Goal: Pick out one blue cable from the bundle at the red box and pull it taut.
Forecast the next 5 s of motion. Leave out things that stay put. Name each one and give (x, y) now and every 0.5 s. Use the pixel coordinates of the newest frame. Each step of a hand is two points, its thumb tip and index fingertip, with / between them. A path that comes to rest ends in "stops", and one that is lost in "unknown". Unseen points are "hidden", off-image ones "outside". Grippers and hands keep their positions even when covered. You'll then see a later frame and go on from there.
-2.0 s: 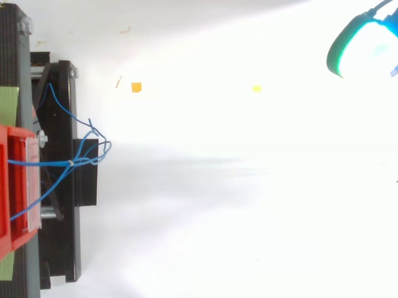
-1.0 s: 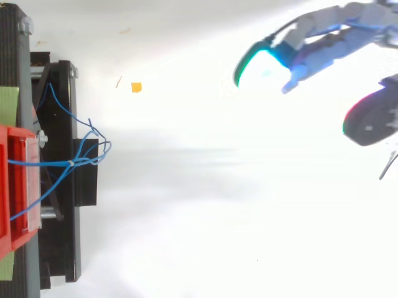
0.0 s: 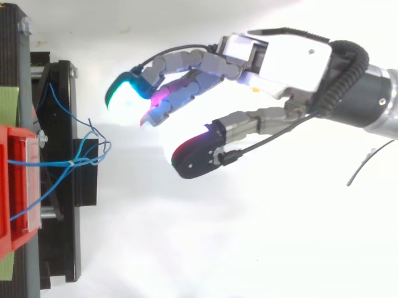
blue cable: (70, 149) (70, 149) (70, 149) (69, 151) (69, 154) (72, 162) (77, 175) (82, 184) (85, 187) (83, 176) (81, 163)
blue cable: (67, 162) (67, 162) (67, 162) (66, 164) (66, 167) (68, 174) (73, 185) (79, 193) (82, 196) (80, 186) (77, 174)
blue cable: (65, 163) (65, 163) (65, 163) (63, 164) (62, 167) (65, 174) (71, 187) (75, 197) (78, 199) (75, 188) (72, 175)
robot hand: (170, 163)/(114, 117) (150, 155)/(95, 95) (114, 165)/(69, 109) (105, 180)/(56, 126) (96, 191)/(48, 143) (94, 198)/(50, 159) (109, 209)/(62, 178) (130, 215)/(74, 193) (137, 211)/(78, 198) (143, 211)/(63, 188) (148, 212)/(53, 178)

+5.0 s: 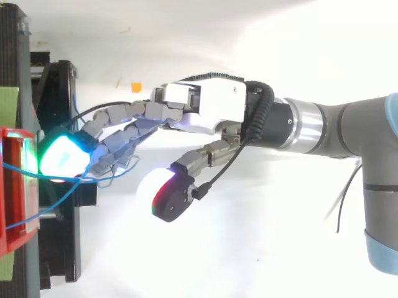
blue cable: (81, 163) (81, 156) (95, 159) (88, 150) (100, 139) (98, 146) (95, 148) stops
blue cable: (77, 174) (76, 169) (94, 172) (86, 165) (100, 156) (96, 158) (93, 159) stops
blue cable: (72, 175) (74, 167) (93, 188) (86, 182) (100, 183) (100, 181) (99, 178) stops
robot hand: (148, 212)/(53, 178) (157, 199)/(63, 168) (169, 196)/(86, 175) (178, 184)/(95, 166) (208, 169)/(122, 150) (216, 133)/(136, 116) (223, 121)/(147, 106) (215, 97)/(135, 75) (185, 108)/(117, 70) (162, 139)/(100, 100) (160, 163)/(92, 125)

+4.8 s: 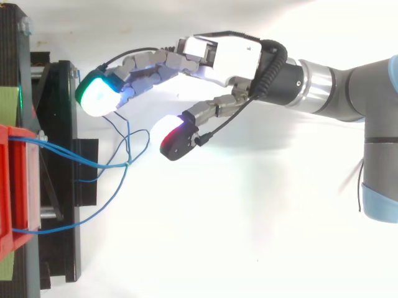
blue cable: (95, 148) (95, 148) (97, 152) (99, 155) (103, 156) (106, 157) (108, 159) (109, 160) (108, 156) (106, 154) (106, 153)
blue cable: (93, 160) (93, 160) (94, 162) (96, 165) (99, 165) (101, 166) (103, 167) (106, 168) (106, 165) stops
blue cable: (98, 178) (98, 178) (100, 180) (103, 183) (106, 186) (109, 188) (111, 188) (112, 189) (112, 187) (110, 185) (109, 184)
robot hand: (157, 152)/(93, 114) (164, 180)/(91, 142) (161, 192)/(99, 162) (158, 201)/(108, 178) (151, 193)/(121, 182) (146, 186)/(132, 186) (151, 197)/(136, 191) (155, 204)/(138, 194) (152, 197)/(134, 191) (142, 190)/(129, 190) (142, 190)/(128, 189)

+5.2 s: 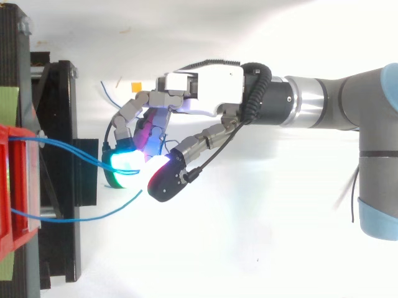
blue cable: (106, 152) (109, 149) (112, 145) (114, 146) (114, 146) (112, 144) (110, 143) (109, 140) stops
blue cable: (105, 164) (106, 161) (108, 156) (110, 157) (110, 157) (107, 155) (103, 153) (101, 150) stops
blue cable: (109, 183) (111, 183) (115, 182) (115, 182) (115, 180) (110, 178) (104, 175) (103, 172) (104, 176) stops
robot hand: (144, 191)/(128, 188) (146, 188)/(129, 181) (144, 176)/(131, 176) (142, 180)/(132, 177) (147, 187)/(132, 176) (148, 185)/(132, 174) (147, 181)/(132, 172) (146, 179)/(131, 171) (150, 178)/(132, 169) (143, 160)/(128, 167) (136, 156)/(126, 168)

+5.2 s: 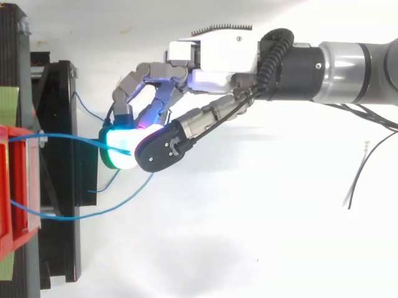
blue cable: (108, 138) (111, 141) (115, 142) (118, 142) (118, 139) (117, 139) (116, 137) (116, 136) (116, 135) (116, 132) (116, 130)
blue cable: (103, 150) (104, 151) (109, 153) (112, 154) (111, 153) (107, 157) (104, 161) (102, 163) stops
blue cable: (104, 179) (106, 178) (106, 179) (106, 181) (103, 183) (98, 182) (95, 181) (92, 182) (91, 182) stops
robot hand: (134, 160)/(126, 168) (138, 164)/(127, 169) (139, 162)/(131, 169) (139, 160)/(135, 169) (141, 162)/(136, 170) (148, 178)/(136, 170) (147, 176)/(135, 169) (145, 170)/(134, 168) (142, 165)/(134, 168) (140, 158)/(132, 168) (138, 151)/(130, 168)

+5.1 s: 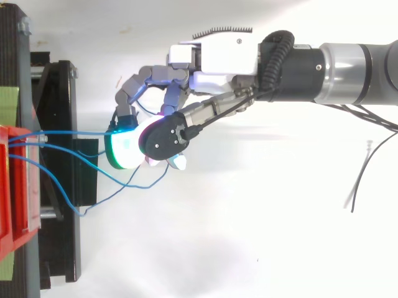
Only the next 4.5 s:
blue cable: (116, 129) (116, 138) (116, 141) (118, 142) (121, 142) (128, 147) (140, 151) (149, 148) (153, 148) (153, 148)
robot hand: (137, 150)/(129, 168) (141, 153)/(119, 166) (140, 162)/(122, 167) (139, 165)/(123, 167) (138, 166)/(124, 168) (154, 170)/(140, 172) (185, 171)/(172, 171) (200, 163)/(187, 163) (197, 161)/(188, 161) (197, 161)/(188, 161)

